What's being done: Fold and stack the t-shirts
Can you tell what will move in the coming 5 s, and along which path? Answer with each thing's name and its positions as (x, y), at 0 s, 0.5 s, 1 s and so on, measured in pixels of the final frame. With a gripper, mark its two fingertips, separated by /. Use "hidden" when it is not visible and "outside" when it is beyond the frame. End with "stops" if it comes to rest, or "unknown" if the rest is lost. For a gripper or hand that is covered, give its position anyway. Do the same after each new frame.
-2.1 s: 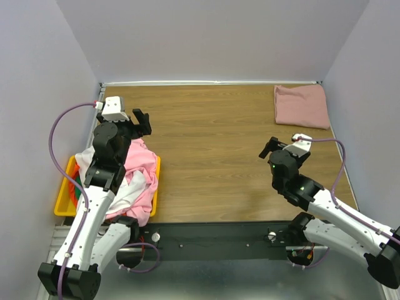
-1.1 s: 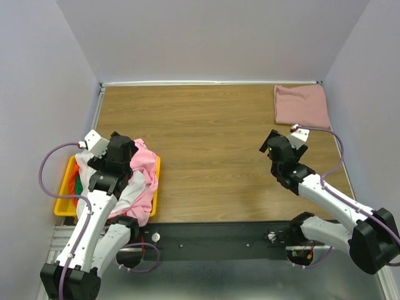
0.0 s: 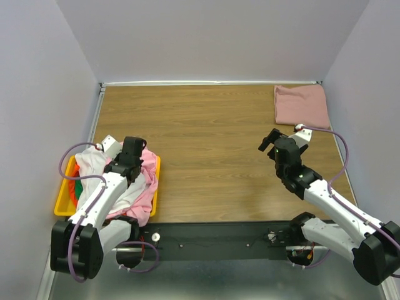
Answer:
light pink t-shirt: (136, 181) (137, 179) (138, 173) (146, 153) (172, 131) (211, 136) (219, 148) (219, 148) (219, 148) (219, 148) (215, 150)
robot's left gripper: (131, 165)/(132, 164) (127, 149)/(127, 149) (127, 124)/(127, 124) (146, 87)/(146, 87) (163, 62)/(163, 62) (220, 60)/(220, 60) (220, 91)/(235, 94) (205, 138)/(220, 141) (208, 159)/(223, 161) (215, 159)/(227, 160) (218, 153)/(218, 153)
robot's right gripper: (265, 138)/(285, 148) (265, 138)/(285, 148) (264, 140)/(283, 149) (263, 140)/(283, 149) (265, 139)/(284, 148) (267, 137)/(286, 146) (269, 140)/(288, 149) (258, 151)/(278, 157) (252, 152)/(272, 157) (251, 152)/(270, 157) (249, 150)/(267, 155)

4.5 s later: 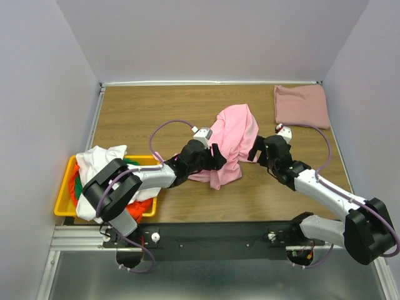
light pink t-shirt: (219, 148) (215, 150) (211, 152) (207, 156) (207, 156) (208, 140) (210, 105) (213, 85) (223, 121) (221, 125) (216, 128)
robot's left gripper: (215, 158)/(227, 160) (216, 151)/(216, 151) (182, 152)/(182, 152) (170, 160)/(170, 160) (169, 161)/(169, 161) (170, 161)/(170, 161) (168, 125)/(168, 125) (145, 46)/(145, 46) (187, 146)/(187, 146) (192, 152)/(192, 152) (190, 163)/(190, 163)
robot's right gripper: (251, 152)/(270, 157) (248, 150)/(266, 155) (241, 132)/(259, 136) (236, 121)/(252, 125) (238, 126)/(252, 129) (244, 127)/(246, 128) (265, 97)/(265, 97) (302, 52)/(302, 52) (273, 138)/(290, 145) (269, 142)/(284, 148) (256, 120)/(269, 124)

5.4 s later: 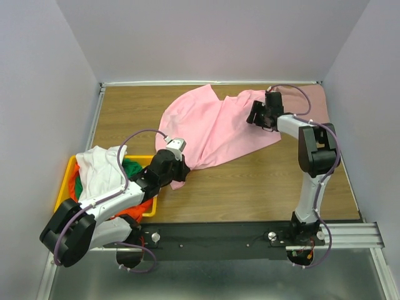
light pink t-shirt: (214, 129) (214, 129) (214, 130) (215, 132) (219, 135) (219, 135) (219, 135) (219, 136) (219, 137) (225, 137) (229, 139)
robot's left gripper: (190, 169)/(190, 169) (189, 171)/(189, 171) (189, 170)/(189, 170) (189, 169)/(189, 169) (189, 170)/(189, 170) (189, 171)/(189, 171) (190, 171)/(190, 171) (190, 171)/(190, 171) (191, 175)/(191, 175) (212, 172)/(212, 172) (211, 172)/(227, 179)
robot's right gripper: (247, 120)/(258, 123) (250, 119)/(252, 120) (258, 119)/(259, 120) (274, 140)/(275, 140) (279, 154)/(282, 155) (271, 163)/(280, 166) (273, 157)/(281, 160) (276, 156)/(279, 157) (280, 152)/(280, 152) (295, 145)/(295, 145) (301, 145)/(301, 145)

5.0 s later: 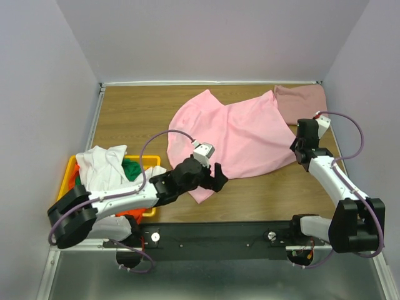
light pink t-shirt: (229, 139) (228, 140) (228, 140) (228, 140) (228, 140) (233, 131) (231, 107) (233, 134) (228, 125) (229, 93) (234, 126)
robot's left gripper: (211, 172)/(227, 179) (197, 197)/(211, 198) (192, 200)/(205, 200) (198, 198)/(204, 197) (201, 196)/(201, 196) (183, 137)/(183, 137) (141, 93)/(141, 93) (144, 73)/(144, 73) (167, 44)/(167, 44) (116, 52)/(116, 52) (105, 51)/(105, 51)
robot's right gripper: (301, 145)/(301, 145) (300, 145)/(300, 145) (298, 145)/(298, 145) (297, 145)/(297, 145) (296, 145)/(296, 145) (295, 127)/(295, 127) (327, 91)/(327, 91) (333, 80)/(333, 80) (313, 77)/(313, 77) (359, 66)/(359, 66) (384, 65)/(384, 65)

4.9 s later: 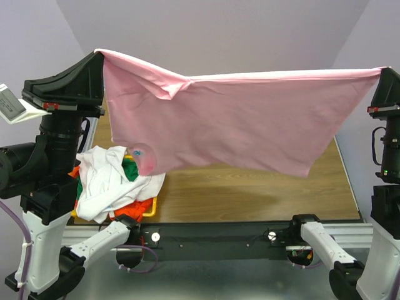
light pink t-shirt: (233, 118) (240, 155) (249, 171) (249, 171) (248, 169) (244, 160) (241, 154) (241, 154) (242, 151) (238, 143) (234, 137)
robot's left gripper: (98, 52)/(98, 52) (186, 52)/(186, 52) (199, 87)/(216, 88) (206, 132)/(222, 136) (203, 143)/(218, 144) (199, 130)/(214, 132) (197, 118)/(212, 120) (195, 131)/(211, 135) (196, 150)/(212, 153) (192, 137)/(209, 139) (190, 128)/(206, 131)
robot's right gripper: (386, 65)/(386, 65) (324, 86)/(324, 86) (295, 114)/(312, 123) (277, 133)/(294, 143) (267, 145)/(283, 154) (263, 138)/(278, 148) (261, 131)/(276, 141) (258, 135)/(274, 143) (255, 148)/(271, 156) (253, 142)/(268, 150) (250, 136)/(264, 144)

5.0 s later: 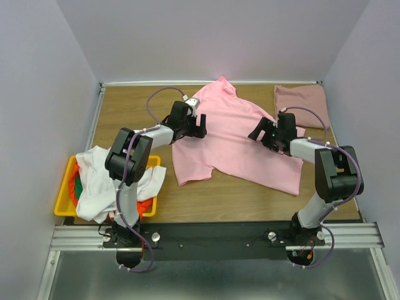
robot's left gripper: (189, 128)/(206, 131) (179, 128)/(198, 131) (175, 162)/(194, 162) (178, 177)/(191, 177) (177, 178)/(187, 177) (177, 180)/(186, 179) (179, 182)/(186, 182) (178, 183)/(185, 183) (181, 183)/(185, 183) (183, 184)/(183, 184) (182, 171)/(182, 171)
robot's right gripper: (250, 136)/(264, 144) (250, 137)/(265, 144) (244, 144)/(260, 150) stops

